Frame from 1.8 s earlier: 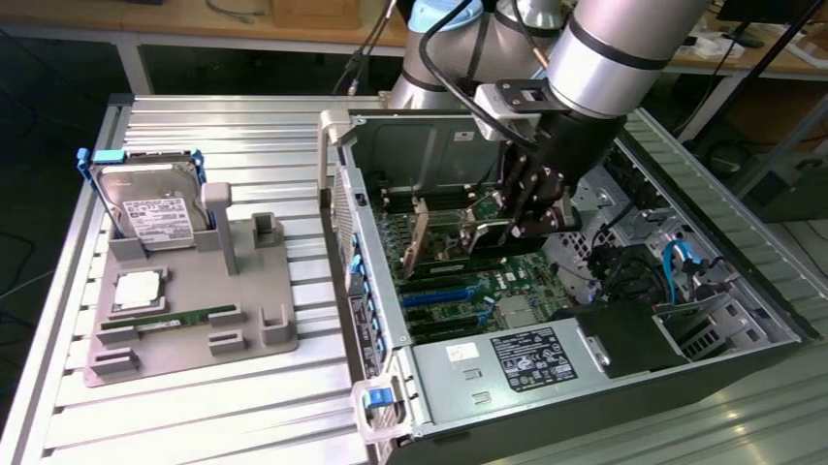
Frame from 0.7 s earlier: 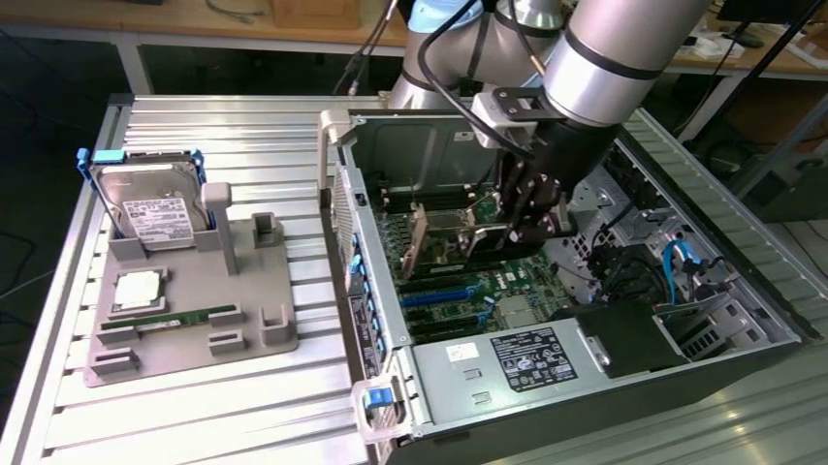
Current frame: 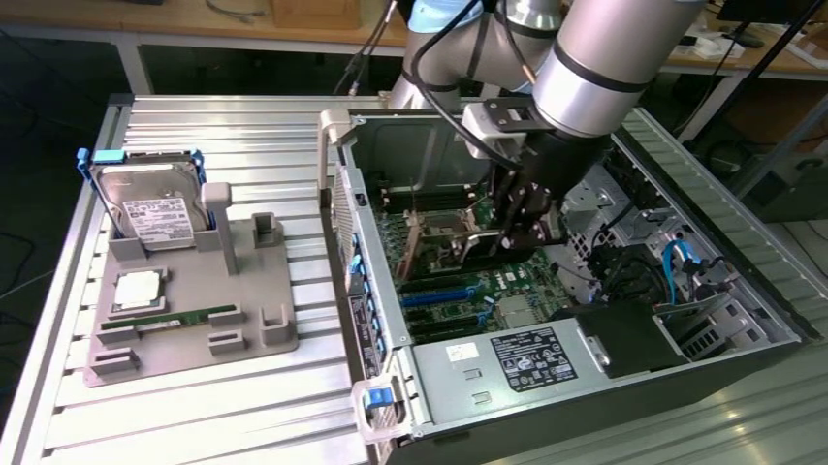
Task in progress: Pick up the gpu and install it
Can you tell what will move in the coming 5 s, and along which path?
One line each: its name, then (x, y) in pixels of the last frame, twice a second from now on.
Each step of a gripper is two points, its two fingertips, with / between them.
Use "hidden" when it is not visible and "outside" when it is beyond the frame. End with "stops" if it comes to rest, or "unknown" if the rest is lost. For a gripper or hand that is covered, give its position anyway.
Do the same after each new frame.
graphics card: (464, 252) (460, 257) (456, 261) (454, 263) (452, 266) (450, 269) (448, 269) (446, 270) stops
gripper: (493, 238)/(498, 250) (486, 244)/(491, 256) (482, 249)/(487, 261) (479, 254)/(484, 266) (479, 255)/(483, 267) (477, 257)/(482, 269) (476, 257)/(481, 269) (474, 258)/(479, 270) (471, 259)/(476, 271) stops

